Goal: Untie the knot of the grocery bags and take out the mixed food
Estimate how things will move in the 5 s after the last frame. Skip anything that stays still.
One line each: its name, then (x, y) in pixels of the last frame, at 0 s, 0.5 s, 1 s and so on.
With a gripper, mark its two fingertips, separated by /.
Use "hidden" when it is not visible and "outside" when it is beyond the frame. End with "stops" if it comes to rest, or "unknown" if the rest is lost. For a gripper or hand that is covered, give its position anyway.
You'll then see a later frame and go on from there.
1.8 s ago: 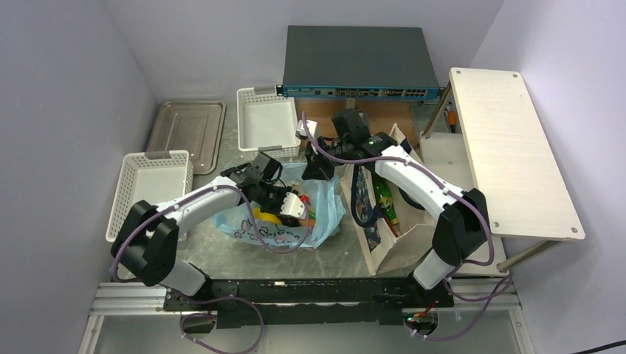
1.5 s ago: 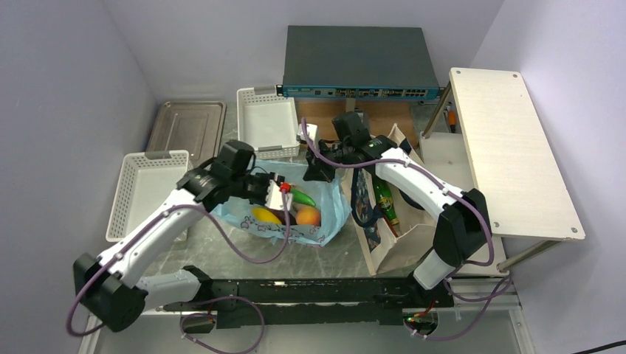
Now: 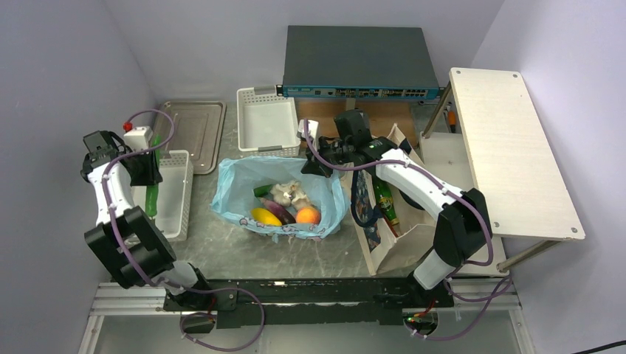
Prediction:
light blue plastic bag: (280, 198) (277, 194) (275, 191) (274, 194) (269, 197) (264, 194) stops
long green cucumber: (154, 177) (165, 188) (167, 192) (167, 192) (167, 192) (167, 192) (167, 192) (167, 192) (167, 192) (167, 192) (174, 192)
whitish mushroom cluster: (291, 194) (291, 194) (291, 194) (281, 188) (264, 180) (265, 181) hidden hidden hidden (148, 152) (144, 204)
purple eggplant: (278, 211) (277, 210) (276, 210) (269, 205) (258, 197) (257, 200) hidden (255, 202) stops
dark green chili pepper: (272, 191) (272, 191) (272, 191) (263, 185) (248, 174) (245, 174) hidden hidden hidden (246, 177) (246, 177)
yellow mango: (266, 216) (265, 216) (264, 217) (256, 213) (242, 204) stops
orange-red peach: (308, 217) (307, 215) (304, 213) (296, 206) (284, 197) (284, 200) (285, 200) (282, 205) stops
robot's left gripper: (152, 179)/(161, 179) (148, 176)/(174, 177) (225, 125)/(245, 150) (241, 147)/(241, 147) (230, 177)/(230, 177) (238, 158)/(246, 183) (267, 175)/(269, 202) (263, 180)/(263, 180) (254, 140)/(254, 141) (134, 155)/(135, 155) (121, 196)/(153, 199)
robot's right gripper: (302, 171)/(302, 171) (300, 168)/(300, 168) (288, 150)/(288, 150) (290, 144)/(290, 144) (290, 185)/(290, 185) (277, 167)/(277, 167) (277, 159)/(277, 159) (278, 160)/(278, 160) (282, 157)/(282, 157) (282, 161)/(282, 161) (276, 169)/(276, 169)

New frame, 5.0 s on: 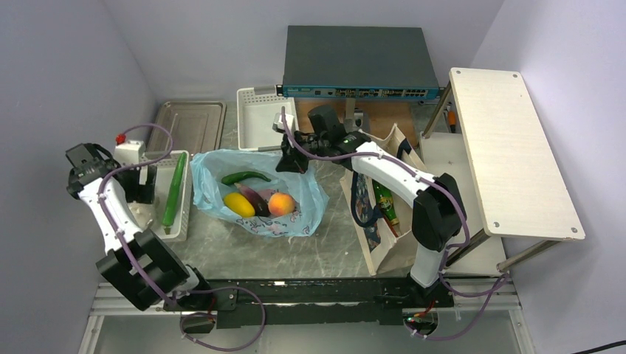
purple eggplant: (253, 199) (253, 200) (253, 204) (252, 207) (251, 210) hidden hidden hidden (217, 156) (163, 171) hidden
orange-red peach: (281, 203) (280, 204) (279, 206) (278, 209) (277, 210) (278, 210) (279, 207) (275, 207) (266, 207) stops
robot's left gripper: (122, 193)/(154, 197) (250, 153)/(251, 162) (238, 224)/(238, 224) (240, 220)/(240, 223) (257, 195)/(255, 201) (261, 194)/(251, 208) (261, 200)/(249, 215) (268, 185)/(263, 195) (227, 132)/(235, 144) (152, 176)/(164, 176) (151, 175)/(178, 179)

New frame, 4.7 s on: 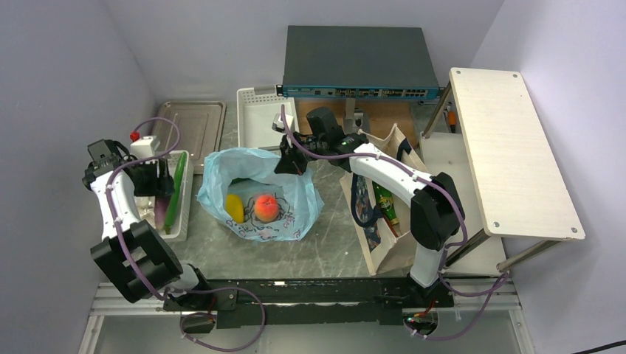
purple eggplant: (163, 199) hidden hidden (173, 208) hidden hidden hidden (173, 208) (173, 208) hidden hidden
dark green chili pepper: (245, 182) (246, 181) (246, 181) hidden (245, 179) hidden (268, 172) (198, 139) (155, 182) hidden hidden
orange-red peach: (265, 207) (264, 208) (264, 208) (265, 206) (266, 205) (263, 210) (261, 199) (268, 192) stops
robot's left gripper: (155, 190)/(174, 190) (214, 141)/(224, 158) (253, 190)/(253, 191) (248, 181)/(248, 183) (246, 169)/(244, 181) (249, 186)/(248, 187) (259, 170)/(259, 172) (198, 129)/(200, 130) (144, 203)/(147, 203) (140, 181)/(168, 186) (256, 186)/(256, 190)
robot's right gripper: (275, 171)/(275, 171) (270, 170)/(270, 170) (266, 162)/(266, 162) (266, 150)/(266, 150) (266, 155)/(266, 155) (267, 154)/(267, 154) (270, 158)/(270, 158) (272, 165)/(272, 165) (271, 163)/(271, 163) (270, 166)/(270, 166) (267, 167)/(267, 167)

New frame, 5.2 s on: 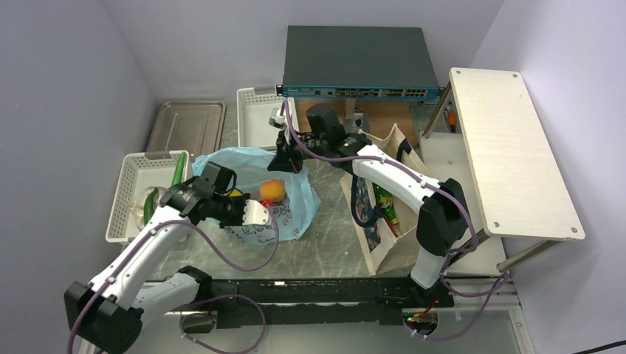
yellow mango: (234, 203) (232, 204) (232, 209) (233, 214) hidden (257, 181) (237, 86) (260, 89) (263, 98) (258, 113) (255, 117)
robot's left gripper: (248, 216)/(248, 218) (230, 219)/(232, 231) (227, 203)/(250, 208) (222, 219)/(248, 217) (239, 215)/(256, 216) (245, 206)/(260, 215) (206, 118)/(226, 127) (244, 102)/(255, 113) (249, 97)/(260, 108) (236, 88)/(256, 102) (221, 86)/(242, 117)
robot's right gripper: (267, 168)/(267, 168) (266, 171)/(266, 171) (265, 178)/(265, 178) (261, 181)/(261, 181) (262, 182)/(262, 182) (272, 173)/(272, 173) (281, 179)/(281, 179) (281, 180)/(281, 180) (282, 179)/(282, 179) stops

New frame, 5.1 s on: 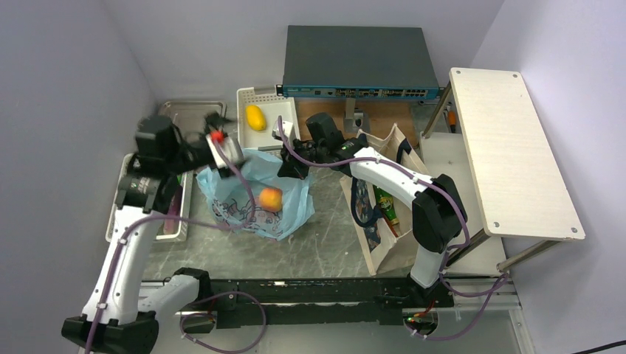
light blue plastic bag: (256, 194) (256, 194) (257, 194) (257, 194) (257, 195) (257, 196) (256, 196) (245, 193) (232, 191) stops
orange-red peach: (271, 199) (271, 199) (273, 199) (263, 167) (251, 126) (249, 111) (265, 128) (277, 134) stops
robot's left gripper: (242, 122)/(253, 155) (271, 187)/(270, 213) (274, 187)/(270, 210) (274, 194)/(270, 212) (249, 150)/(254, 173) (244, 105)/(255, 116) (253, 115)/(269, 127) (183, 93)/(210, 104) (187, 125)/(213, 139) (210, 138)/(230, 159) (213, 140)/(233, 162)
robot's right gripper: (278, 174)/(278, 174) (277, 176)/(277, 176) (280, 176)/(280, 176) (278, 177)/(278, 177) (278, 175)/(278, 175) (279, 176)/(279, 176) (281, 182)/(281, 182) (253, 175)/(253, 175) (255, 170)/(265, 149) (342, 144)/(365, 126) (358, 184)/(364, 179)

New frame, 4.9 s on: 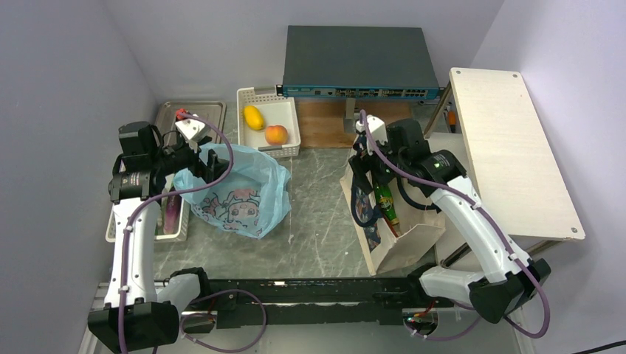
beige tote bag: (390, 203) (378, 206) (349, 212) (349, 211) (344, 212) (333, 215) (331, 219) (331, 224) stops
green glass bottle: (384, 198) (369, 202) (336, 206) (332, 202) (333, 201) (331, 201) (331, 204) (331, 206) hidden hidden hidden
red snack packet: (391, 224) (391, 224) hidden (336, 228) (330, 227) (325, 229) (327, 235) (329, 240) (339, 247) stops
robot's left gripper: (213, 139)/(233, 162) (217, 140)/(235, 162) (223, 139)/(240, 161) (288, 143)/(292, 172) (307, 225)/(303, 233) (297, 245)/(295, 247) (301, 262)/(301, 262) (302, 277)/(301, 278) stops
robot's right gripper: (355, 182)/(376, 166) (333, 188)/(333, 188) (289, 212)/(290, 188) (341, 169)/(346, 160) (348, 215)/(353, 198) (348, 243)/(349, 215) (352, 256)/(346, 227) (347, 254)/(343, 225) (305, 244)/(313, 218) (304, 246)/(315, 227) (308, 231)/(320, 209)

